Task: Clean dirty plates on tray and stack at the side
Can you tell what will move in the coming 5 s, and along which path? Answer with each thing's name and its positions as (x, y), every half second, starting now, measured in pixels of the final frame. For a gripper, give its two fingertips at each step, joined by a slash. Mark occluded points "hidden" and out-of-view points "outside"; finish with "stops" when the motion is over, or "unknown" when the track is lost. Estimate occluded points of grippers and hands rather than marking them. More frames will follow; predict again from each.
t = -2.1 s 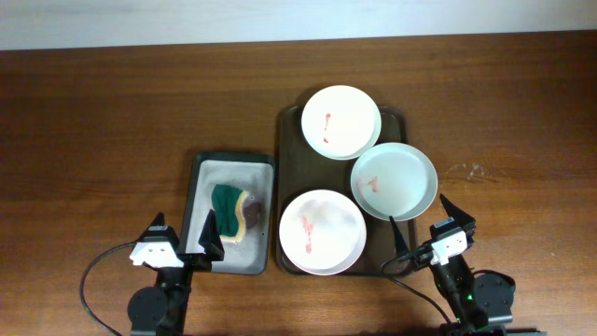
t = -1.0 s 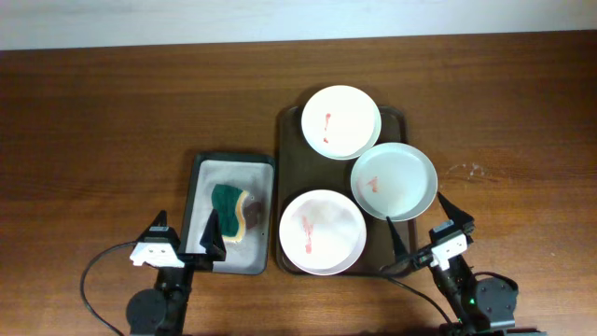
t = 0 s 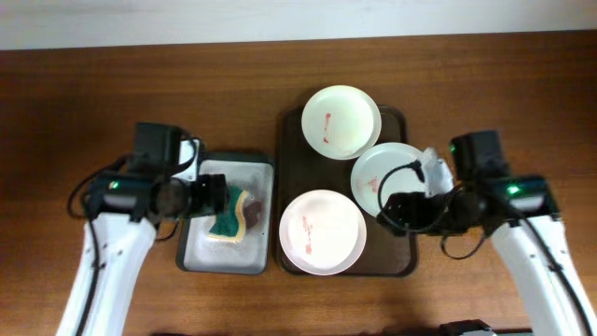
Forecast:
pink plate: (323, 232) (323, 232) (323, 232) (325, 229) (333, 217) (331, 226) (332, 211) (335, 201) (337, 192) (334, 196) (330, 202)
pale blue plate: (394, 181) (394, 181) (394, 181) (396, 179) (404, 172) (406, 171) (409, 169) (416, 165) (425, 160) stops
green and yellow sponge: (229, 214) (231, 214) (234, 210) (243, 182) (275, 184) (309, 223) (336, 224) (337, 223) (324, 211) (311, 208) (297, 206)
robot's left gripper: (187, 200)/(229, 195) (223, 207)/(223, 207) (232, 211)/(235, 211) (236, 175)/(237, 175) (285, 176)/(286, 176) (335, 219)/(335, 219) (333, 209)/(333, 209) (319, 219)/(319, 219) (321, 190)/(321, 190) (315, 215)/(315, 215) (342, 192)/(346, 191)
robot's right gripper: (379, 218)/(416, 218) (374, 234)/(406, 233) (373, 238)/(404, 239) (356, 237)/(369, 237) (373, 220)/(373, 220) (374, 224)/(374, 224) (374, 216)/(374, 216) (372, 214)/(372, 214) (374, 214)/(375, 214) (361, 206)/(370, 207) (370, 209)/(371, 209)

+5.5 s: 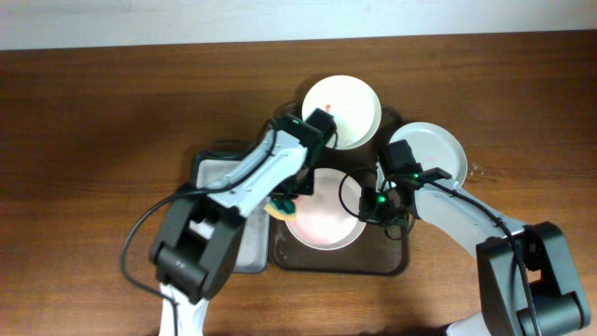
pink plate: (326, 209) (349, 197) (340, 179) (350, 170) (352, 169) (404, 171) (490, 171) (507, 191) stops
pale blue plate: (427, 160) (427, 160) (427, 160) (427, 160) (427, 160) (427, 160) (427, 160) (425, 159) (425, 159) (419, 164) (384, 189)
green and yellow sponge: (283, 204) (221, 210) (230, 220) stops
robot's left gripper: (283, 196)/(283, 196) (218, 205)/(220, 204) (200, 197)/(244, 190) stops
robot's right gripper: (364, 216)/(364, 216) (397, 191)/(398, 190) (383, 181)/(383, 181) (393, 171)/(393, 171) (394, 170)/(395, 170) (405, 174)/(405, 174) (525, 194)/(525, 194) (521, 205)/(531, 226) (438, 168)/(454, 176) (437, 191)/(447, 199) (435, 202)/(436, 202)

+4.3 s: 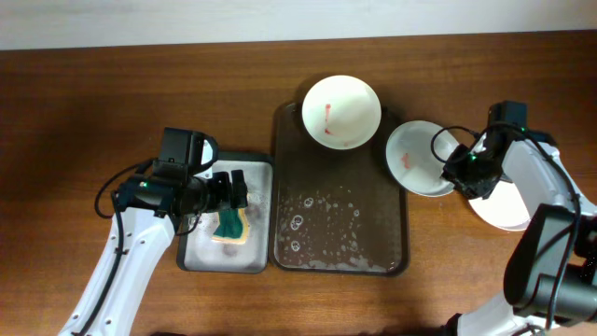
pale blue plate: (425, 159) (410, 172) (353, 206) (338, 211) (339, 210) (340, 206) (342, 203) (342, 204) (342, 204) (341, 205) (338, 215)
green and yellow sponge: (230, 221) (230, 221) (230, 221) (230, 221) (231, 222) (234, 227) (235, 231) (232, 231) (229, 231) (275, 186) (320, 199)
robot's left gripper: (200, 195)/(245, 188) (200, 195)/(245, 188) (200, 195)/(245, 188) (200, 193)/(245, 186) (203, 190)/(248, 183) (229, 221)/(231, 221) (211, 200)/(238, 196) (231, 202)/(232, 202) (224, 215)/(239, 214) (248, 189)/(248, 189) (347, 190)/(347, 190)
robot's right gripper: (441, 178)/(452, 186) (443, 197)/(443, 198) (383, 223)/(383, 223) (373, 188)/(390, 185) (379, 206)/(379, 206) stops

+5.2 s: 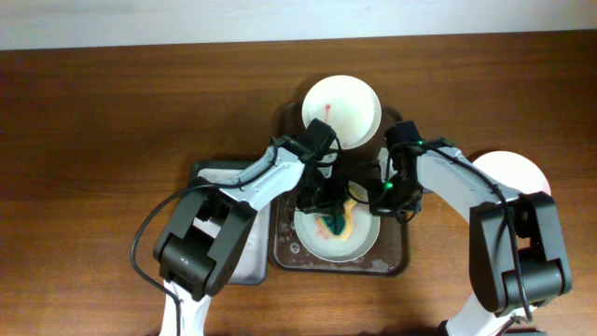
pale blue plate: (337, 221) (338, 207) (332, 200) (336, 194) (346, 186) (351, 177) (356, 168) (377, 161) (439, 148) (511, 173) (510, 187)
cream plate: (341, 112) (341, 112) (341, 112) (341, 112) (341, 112) (341, 112) (341, 112) (341, 112) (341, 112) (341, 112) (346, 132)
green and yellow sponge: (337, 219) (350, 217) (328, 205) (252, 197) (228, 201) (238, 203) (248, 205) stops
robot's left gripper: (342, 210)/(342, 210) (331, 193)/(331, 193) (310, 187)/(310, 187) (261, 174)/(261, 174) (223, 196)/(235, 195) (200, 185)/(248, 181) stops
robot's right gripper: (376, 213)/(376, 213) (373, 207)/(373, 207) (372, 209)/(372, 209) (382, 196)/(382, 196) (388, 182)/(388, 182) (392, 172)/(392, 172) (395, 171)/(395, 171) (394, 163)/(394, 163) (445, 162)/(445, 162) (545, 206)/(550, 214) (371, 108)/(390, 106)

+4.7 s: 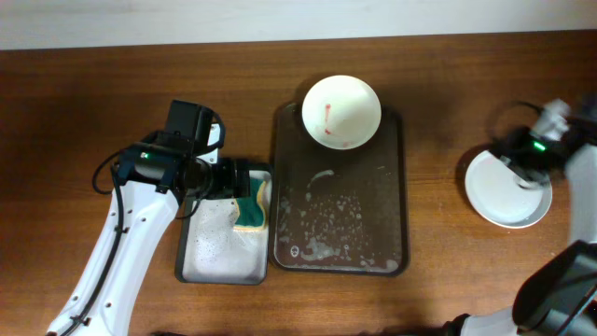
cream plate: (341, 112) (348, 146) (355, 180) (346, 189) (341, 196) (342, 199) (342, 200) stops
green and yellow sponge: (250, 205) (250, 205) (250, 205) (250, 205) (250, 207) (248, 213) (244, 223) (247, 227) (246, 224) (244, 231) (279, 228)
robot's left gripper: (200, 185)/(248, 181) (200, 185)/(248, 181) (200, 185)/(248, 181) (200, 185)/(248, 181) (209, 179)/(248, 175) (248, 205)/(248, 205) (237, 224)/(259, 221) (229, 207)/(259, 205) (237, 203)/(244, 203) (244, 224)/(245, 224) (293, 162)/(293, 162)
robot's right gripper: (483, 146)/(501, 159) (367, 114)/(382, 114) (397, 185)/(397, 185) (393, 175)/(417, 175) (377, 196)/(380, 196) (381, 199)/(381, 199) stops

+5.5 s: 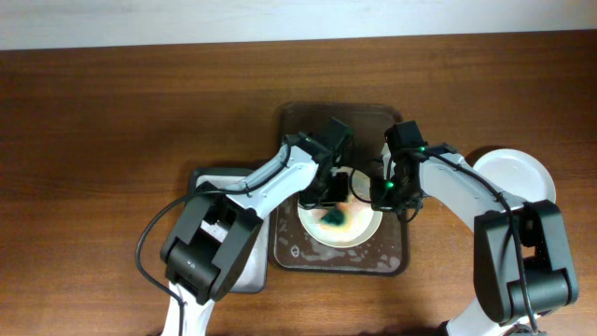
cream plate: (340, 207) (342, 199) (340, 201) (352, 194) (363, 187) (367, 184) (369, 182) (370, 180) (391, 178) (439, 176) (488, 174)
green and yellow sponge: (336, 215) (346, 208) (320, 207) (262, 213) (230, 216) (237, 215) stops
robot's left gripper: (335, 206)/(335, 206) (340, 186)/(340, 186) (321, 207)/(321, 207) (257, 161)/(257, 161) (217, 207)/(226, 206) (195, 194)/(242, 185) stops
robot's right gripper: (379, 206)/(379, 206) (381, 204)/(382, 204) (380, 206)/(380, 206) (396, 198)/(397, 198) (413, 184)/(414, 184) (399, 179)/(399, 179) (402, 177)/(402, 177) (402, 177)/(402, 177) (402, 177)/(402, 177) (411, 175)/(412, 175) (459, 178)/(459, 179)

